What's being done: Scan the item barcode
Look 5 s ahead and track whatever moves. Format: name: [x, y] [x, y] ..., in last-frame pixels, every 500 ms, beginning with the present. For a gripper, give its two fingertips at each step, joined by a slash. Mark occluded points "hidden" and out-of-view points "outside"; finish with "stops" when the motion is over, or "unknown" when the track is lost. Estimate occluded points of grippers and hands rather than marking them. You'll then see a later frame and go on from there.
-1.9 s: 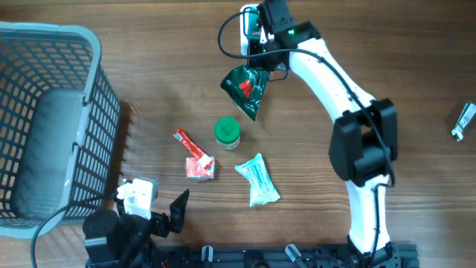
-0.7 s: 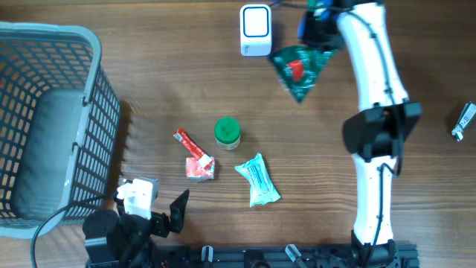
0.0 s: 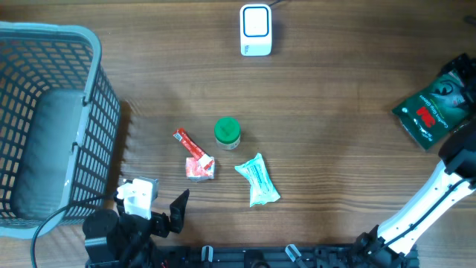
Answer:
light teal wipes packet: [257, 180] [257, 180] [257, 180] [257, 180] [257, 180] [257, 180] hidden [260, 166] [257, 141] [261, 113] [266, 107]
robot's right gripper: [440, 74]/[460, 102] [467, 46]/outside [404, 136]/[447, 158] [353, 137]/[379, 152] [262, 160]/[286, 157] [243, 198]/[274, 183] [257, 172]/[275, 165] [258, 169]/[265, 167] [259, 129]/[262, 131] [255, 110]/[256, 117] [260, 101]/[260, 106]

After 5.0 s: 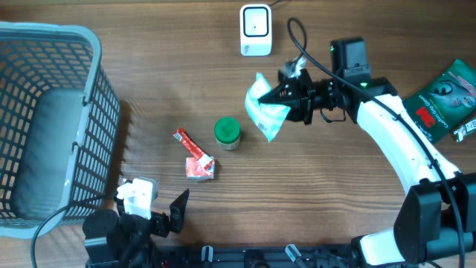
light teal wipes packet: [266, 107] [248, 80] [230, 18] [235, 4] hidden hidden hidden hidden [410, 62] stops
robot's right gripper: [260, 101]/[260, 106] [247, 78]/[253, 75] [231, 23]/[237, 21] [243, 5]/[249, 3] [371, 13]/[378, 15] [398, 42]/[430, 58] [344, 14]/[378, 28] [238, 91]/[277, 91] [235, 99]/[273, 95] [220, 109]/[255, 101] [207, 125]/[240, 113]

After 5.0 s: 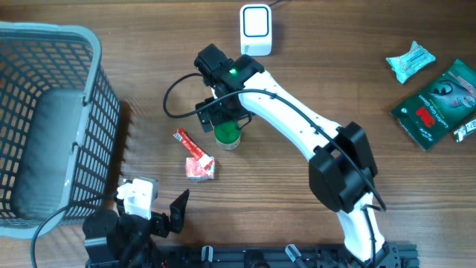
small jar with green lid: [228, 132] [228, 132] [228, 132] [235, 134] [255, 136] [258, 129] [260, 122] hidden hidden hidden hidden
robot's right gripper: [207, 125]/[240, 113] [215, 141]/[241, 132] [216, 142]/[239, 136] [228, 144]/[252, 139] [240, 142]/[265, 142] [235, 139]/[259, 142] [246, 126]/[271, 124] [239, 75]/[266, 75] [251, 39]/[280, 39] outside outside

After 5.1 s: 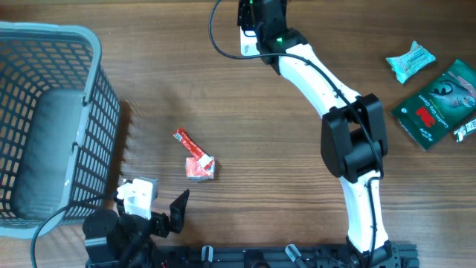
small jar with green lid: hidden hidden hidden [469, 120] [463, 147] [462, 138] stops
robot's right gripper: [245, 1]/[270, 1] [243, 2]/[268, 2] [330, 21]/[357, 27] [464, 113]/outside [451, 135]/[468, 167] [442, 48]/[458, 85] [230, 97]/[257, 99] [190, 139]/[209, 136] [177, 162]/[189, 159] [185, 148]/[193, 147] [196, 158]/[197, 158]

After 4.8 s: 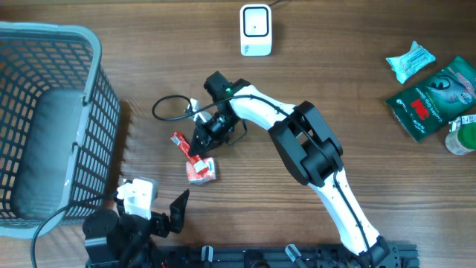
red stick sachet: [190, 153] [204, 149] [220, 147] [239, 144] hidden hidden hidden [299, 39] [386, 79] [407, 88] [408, 88]
robot's right gripper: [190, 155]/[191, 155] [204, 130]/[204, 130] [219, 150]/[219, 150] [242, 145]/[242, 145] [286, 96]/[286, 96] [278, 13]/[279, 13] [277, 19]/[277, 19] [278, 36]/[278, 36] [385, 73]/[385, 73] [372, 53]/[404, 70] [237, 156]/[264, 158]

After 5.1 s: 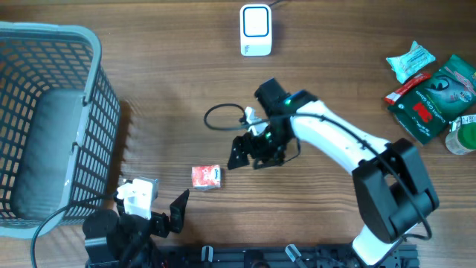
small pink-red tissue pack: [206, 177] [206, 177] [204, 178] [205, 164] [210, 170] [222, 209] [226, 125] [237, 80] [247, 36] [247, 11] [248, 20]
robot's right gripper: [230, 167]/[253, 167] [211, 178]/[230, 177] [209, 178]/[220, 178] [216, 174]/[217, 174] [225, 164]/[225, 163] [227, 195]/[227, 193] [240, 127]/[240, 126] [243, 112]/[243, 113] [253, 47]/[253, 48] [249, 23]/[249, 24] [255, 38]/[255, 39]

